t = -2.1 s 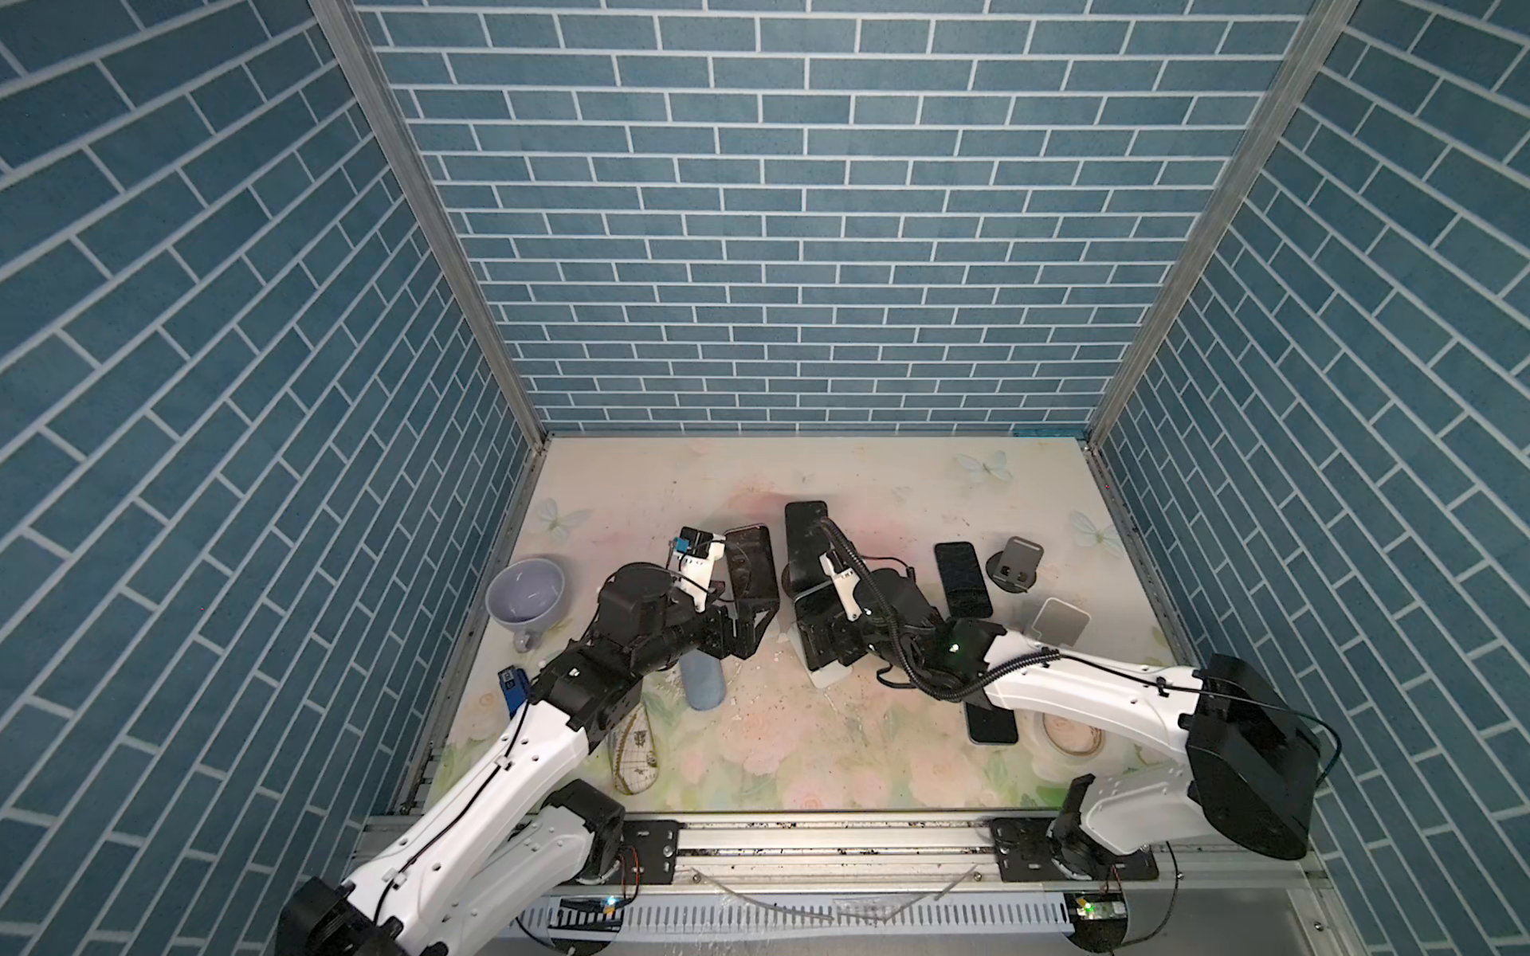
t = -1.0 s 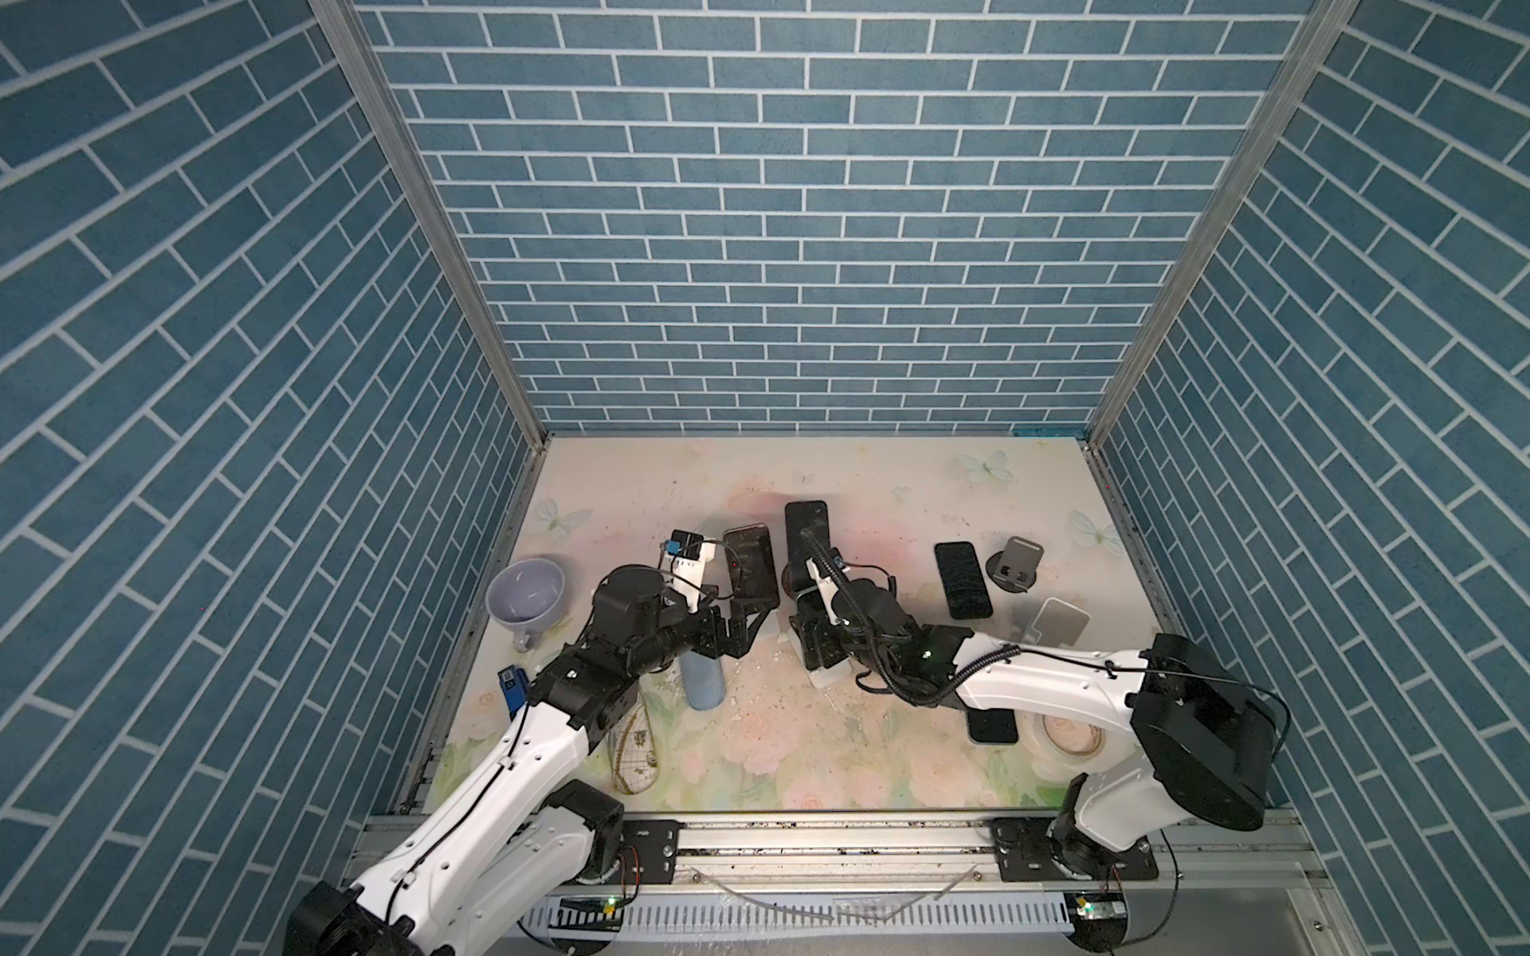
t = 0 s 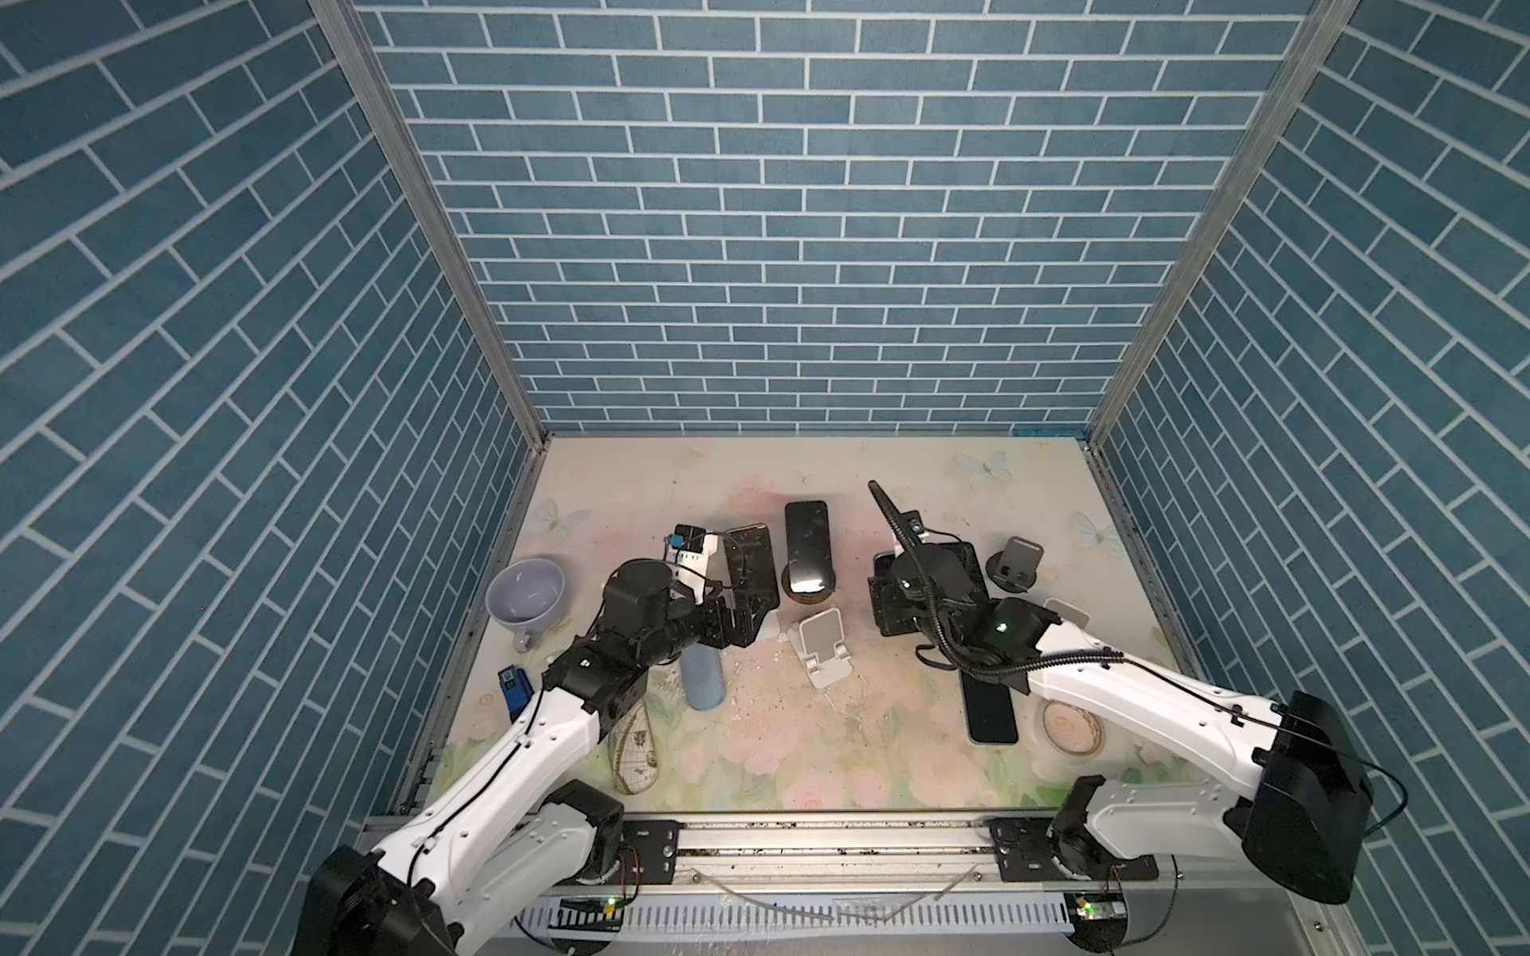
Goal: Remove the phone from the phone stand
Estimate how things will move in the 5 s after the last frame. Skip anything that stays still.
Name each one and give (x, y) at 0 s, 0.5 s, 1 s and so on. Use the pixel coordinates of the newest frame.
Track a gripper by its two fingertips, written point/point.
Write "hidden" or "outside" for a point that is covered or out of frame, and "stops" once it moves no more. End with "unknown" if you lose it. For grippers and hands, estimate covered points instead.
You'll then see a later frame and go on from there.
robot's right gripper: (872, 580)/(917, 568) (900, 593)/(943, 585) (894, 593)/(934, 588) (887, 581)/(926, 576) (894, 585)/(931, 581) (892, 580)/(927, 577) (893, 580)/(928, 577) (892, 581)/(930, 579) (890, 581)/(933, 579) (885, 579)/(936, 577) (886, 547)/(939, 546)

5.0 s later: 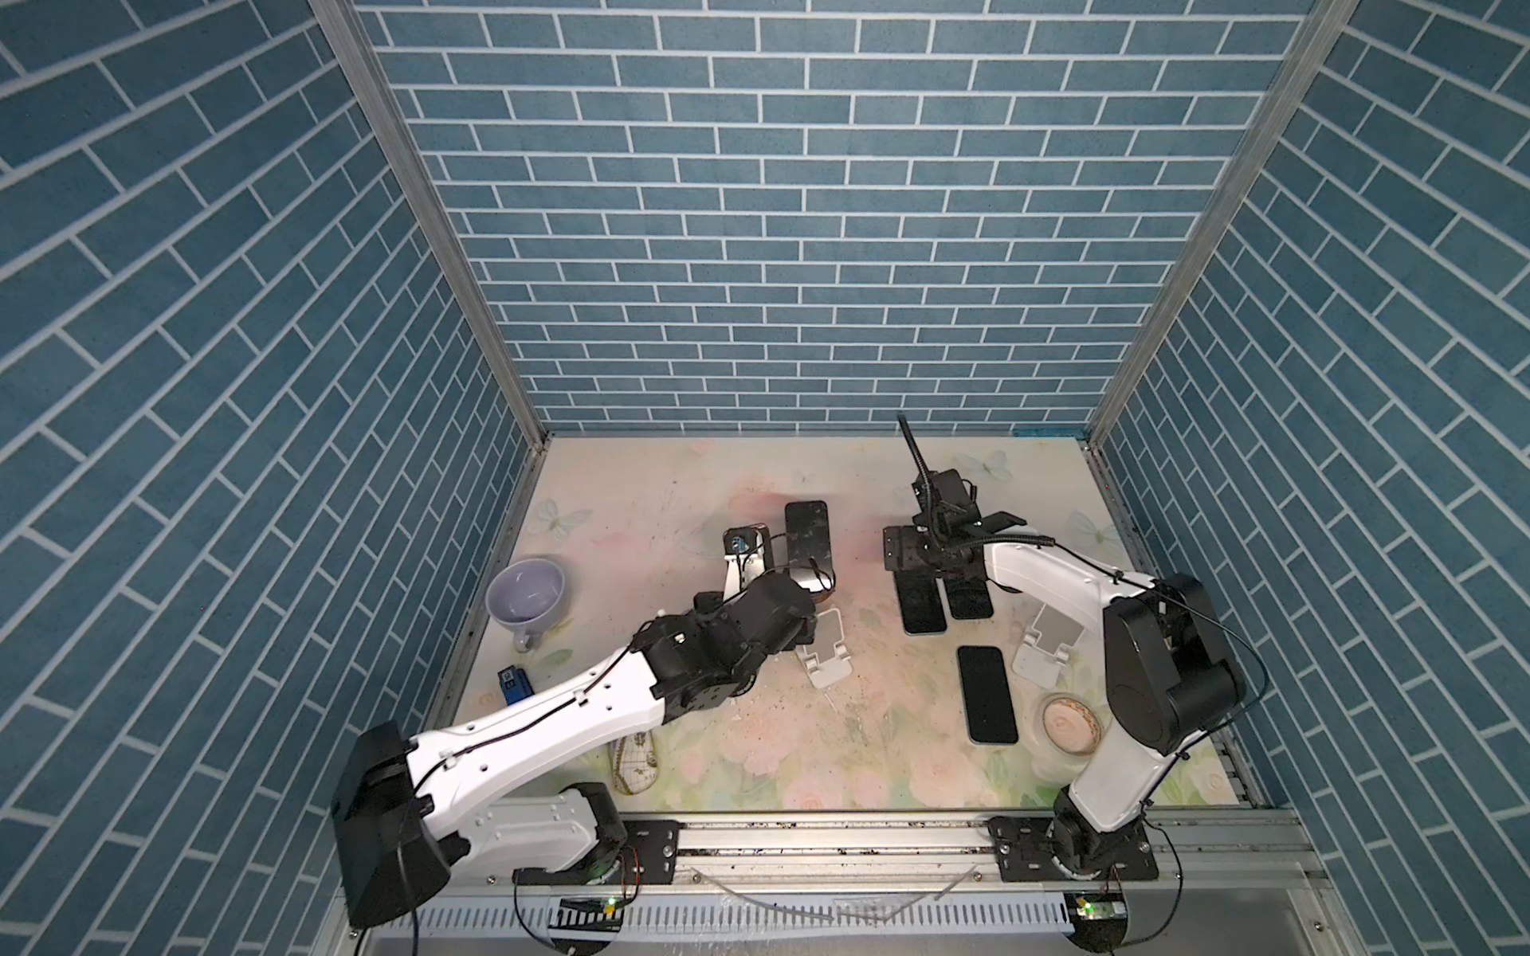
white folding phone stand: (822, 648) hidden hidden hidden (822, 648) (822, 648) (822, 648) hidden hidden hidden (676, 592)
robot's left gripper: (732, 596)/(801, 594) (761, 611)/(829, 597) (786, 624)/(850, 606) (793, 631)/(852, 609) (791, 631)/(843, 613) (796, 626)/(834, 612) (794, 624)/(835, 613) (787, 613)/(832, 605) (722, 607)/(770, 593) (639, 604)/(684, 588) (635, 556)/(679, 550)
robot's right gripper: (885, 550)/(939, 548) (922, 529)/(980, 530) (945, 542)/(1004, 548) (953, 547)/(1010, 554) (953, 547)/(1010, 554) (952, 547)/(1009, 555) (952, 547)/(1009, 555) (951, 547)/(1007, 555) (947, 548)/(1003, 556) (945, 549)/(1000, 557) (940, 536)/(994, 547)

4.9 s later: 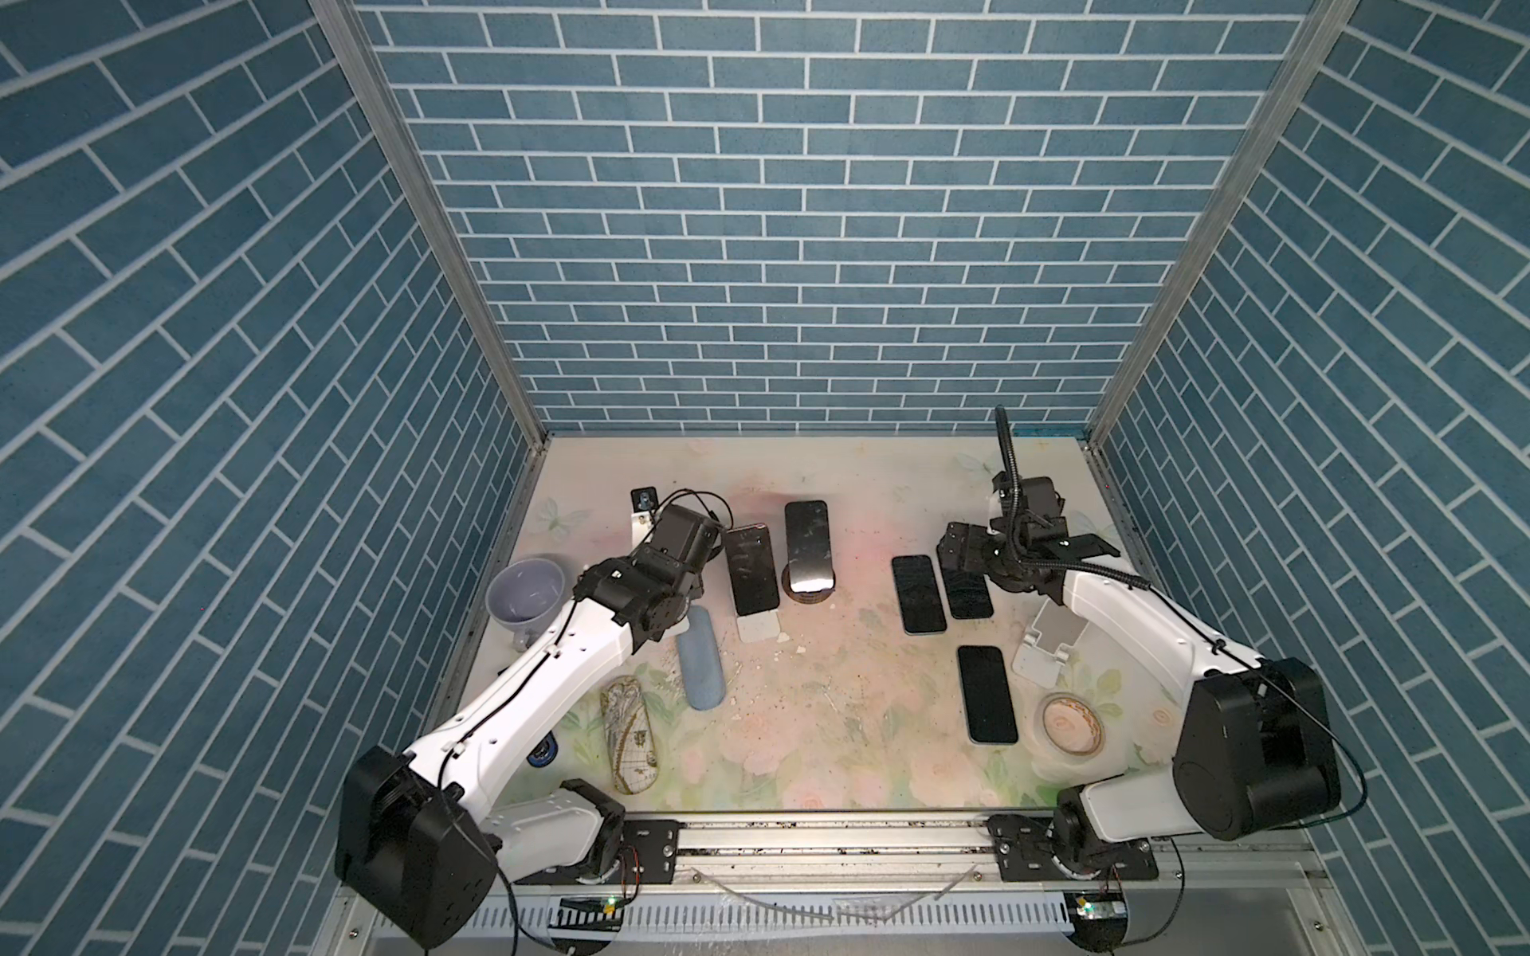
white folding phone stand: (677, 600) (675, 572) stops
robot's left gripper: (632, 570)/(677, 562) (642, 534)/(684, 532) (650, 535)/(689, 534) (656, 538)/(694, 538) (655, 540)/(701, 540) (649, 538)/(705, 538) (625, 549)/(685, 541) (617, 570)/(678, 558) (638, 582)/(695, 569) stops
robot's right gripper: (942, 544)/(996, 554) (928, 529)/(981, 538) (921, 528)/(975, 537) (921, 527)/(975, 536) (921, 528)/(976, 536) (921, 528)/(975, 536) (905, 534)/(960, 539) (869, 534)/(923, 534) (819, 528)/(872, 525) (791, 541)/(844, 534) (783, 554)/(836, 545)

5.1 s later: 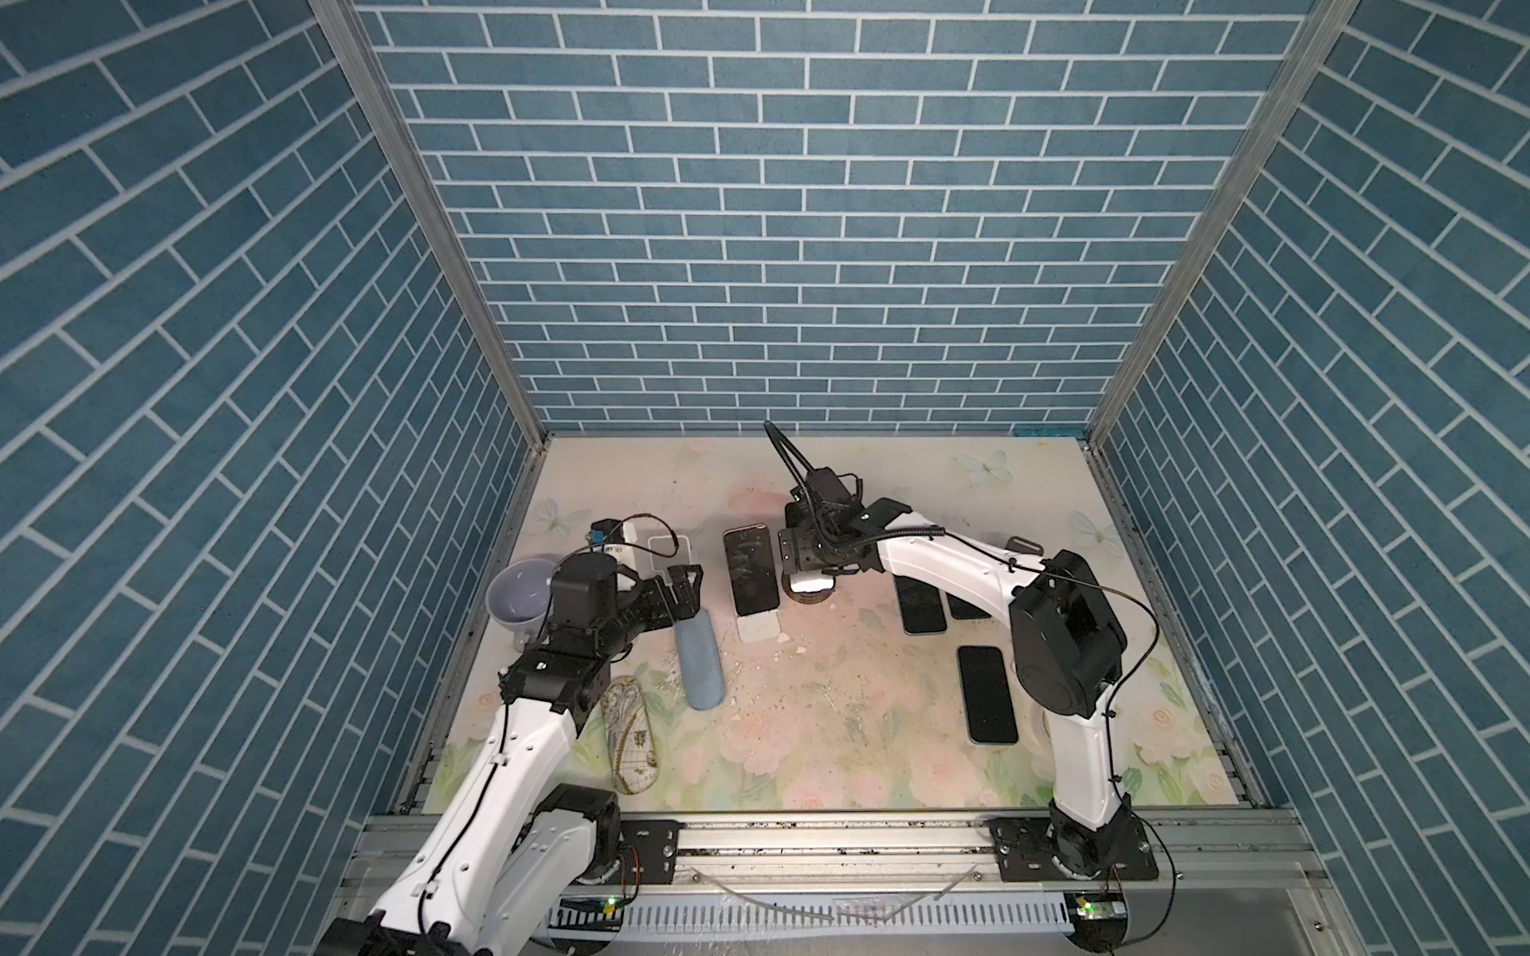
glossy black smartphone: (808, 545) (808, 545) (808, 544) (809, 530) (839, 527) (885, 580) (907, 645) (925, 683) (932, 692) stops
robot's right gripper: (784, 553)/(837, 544) (784, 555)/(835, 548) (786, 553)/(826, 548) (784, 538)/(825, 533) (812, 518)/(856, 514) (865, 588)/(909, 582) (883, 652)/(926, 647) (901, 692)/(946, 691) stops

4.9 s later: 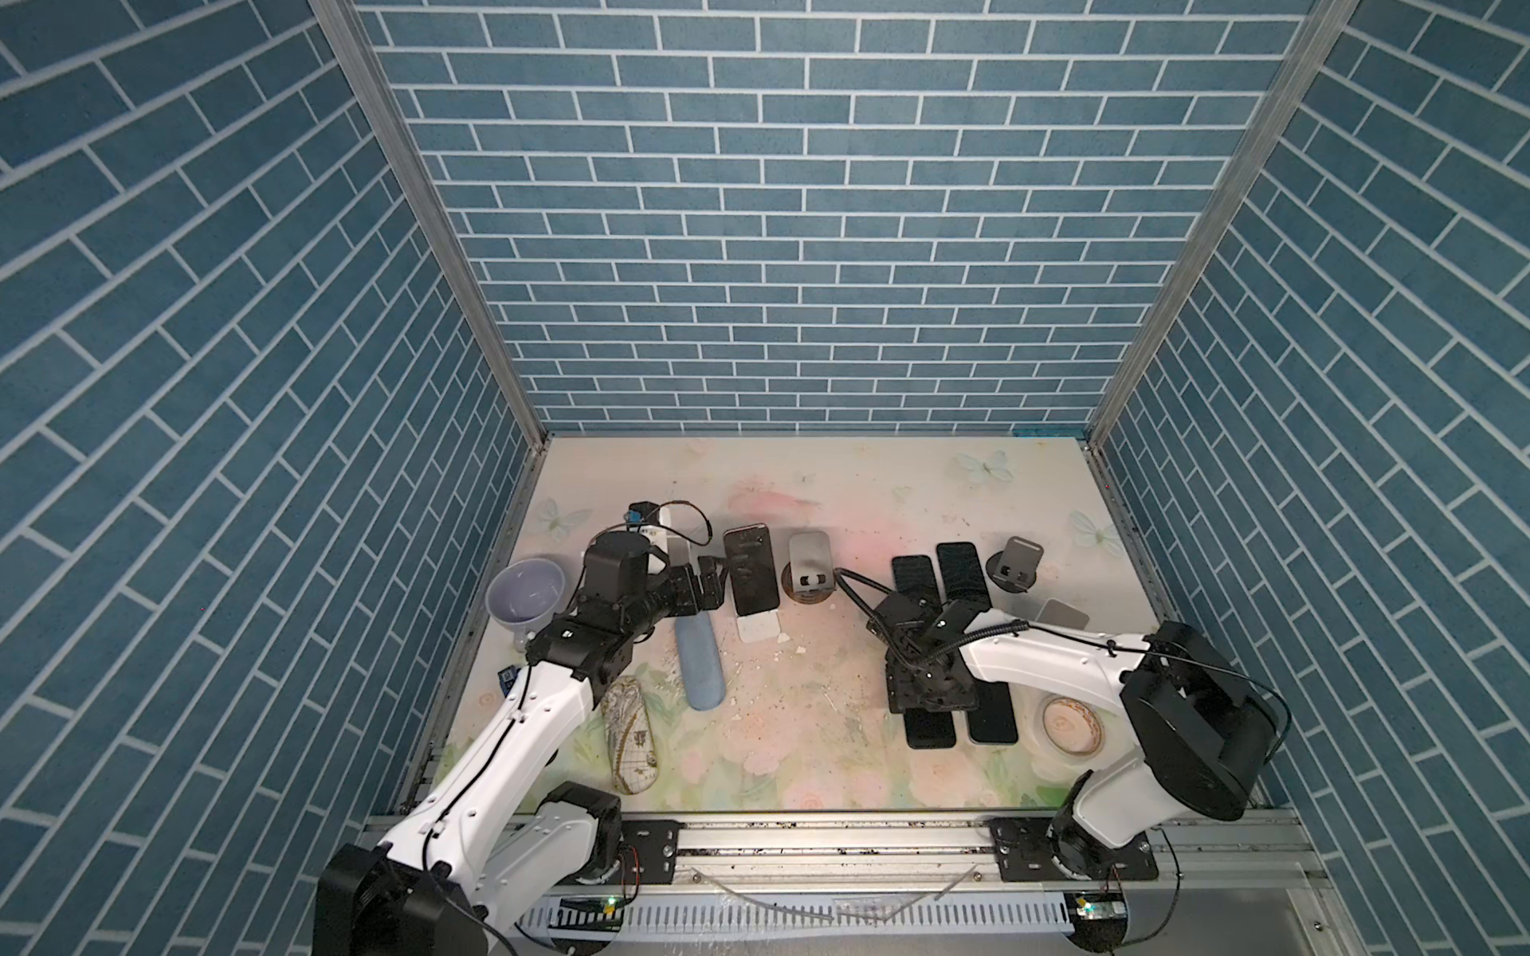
robot's left gripper: (672, 569)/(728, 564) (672, 566)/(729, 562) (673, 569)/(729, 565) (677, 565)/(738, 566) (680, 561)/(744, 565) (693, 554)/(758, 559) (707, 552)/(771, 552) (702, 553)/(767, 548) (700, 556)/(763, 551) (713, 553)/(776, 547) (720, 564)/(780, 556)
robot's right gripper: (900, 703)/(949, 701) (898, 701)/(947, 699) (903, 696)/(954, 692) (895, 673)/(945, 668) (880, 620)/(930, 615) (881, 580)/(930, 578) (888, 568)/(937, 567) stops

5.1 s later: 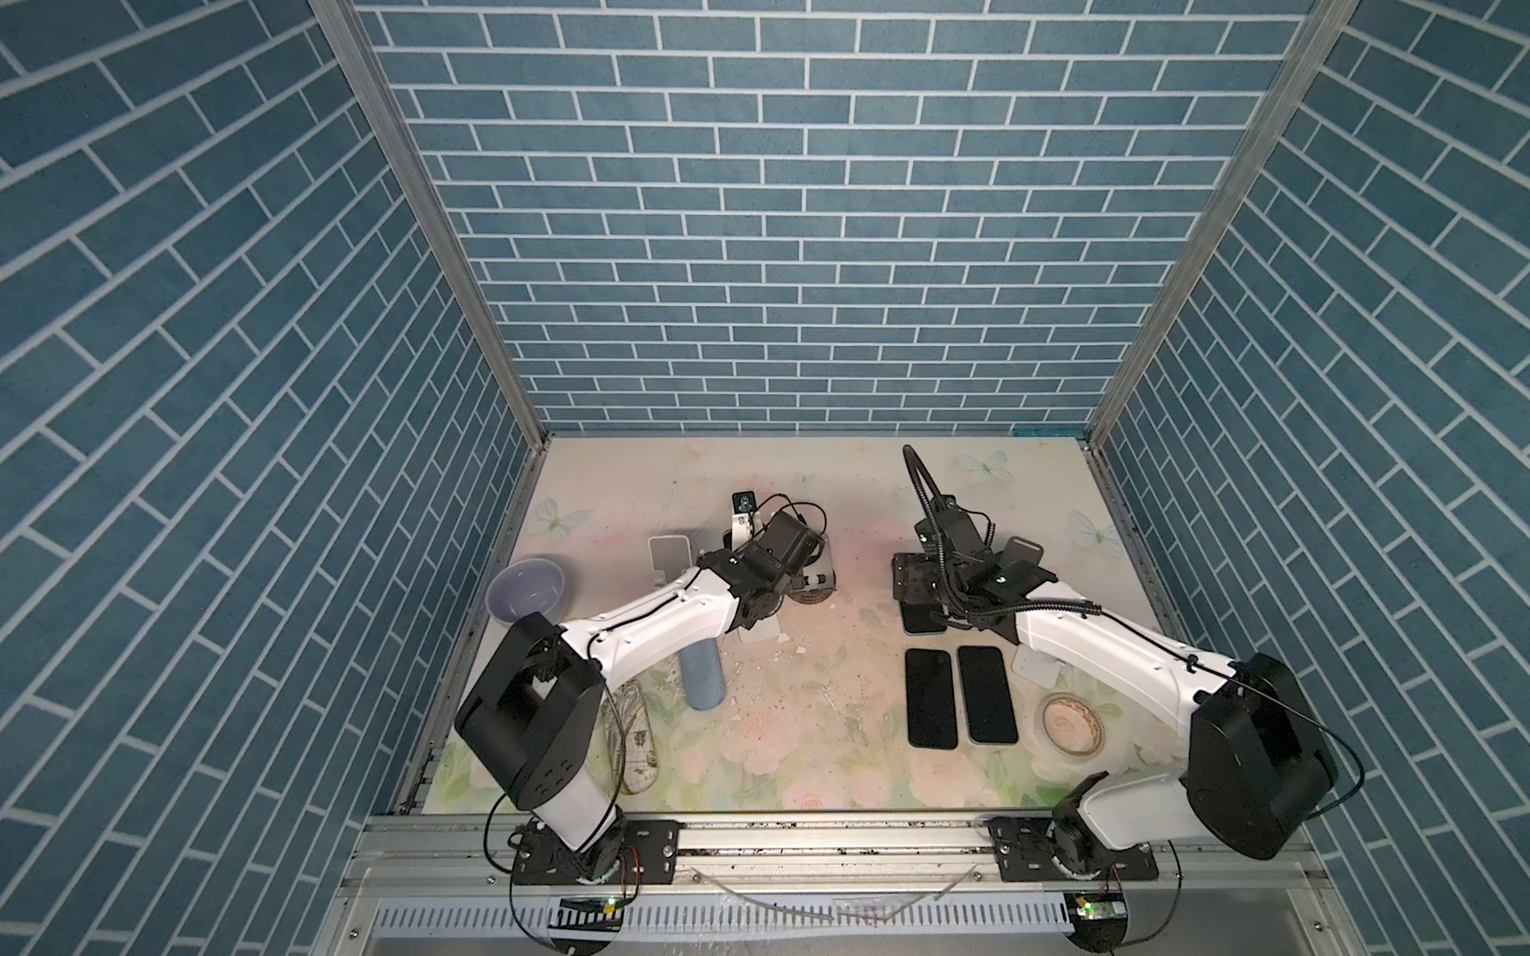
black smartphone: (751, 569) (751, 569) (751, 569) (765, 575) (800, 592) (834, 608) (848, 637) (859, 661) (864, 684) (864, 693) (868, 695)
robot's left gripper: (720, 566)/(780, 558) (724, 568)/(775, 559) (728, 568)/(772, 560) (724, 561)/(770, 556) (763, 559)/(812, 562) (814, 588)/(861, 597) (837, 625)/(884, 636) (845, 655)/(891, 663) (845, 677)/(891, 679) (843, 690)/(890, 692) (845, 694)/(892, 694)
robot's right gripper: (896, 568)/(944, 569) (898, 571)/(946, 571) (898, 571)/(946, 572) (897, 572)/(945, 572) (915, 563)/(965, 564) (952, 536)/(1007, 542) (958, 533)/(1014, 539) (966, 531)/(1023, 538) (967, 544)/(1024, 551) (968, 557)/(1024, 563) (972, 561)/(1029, 568)

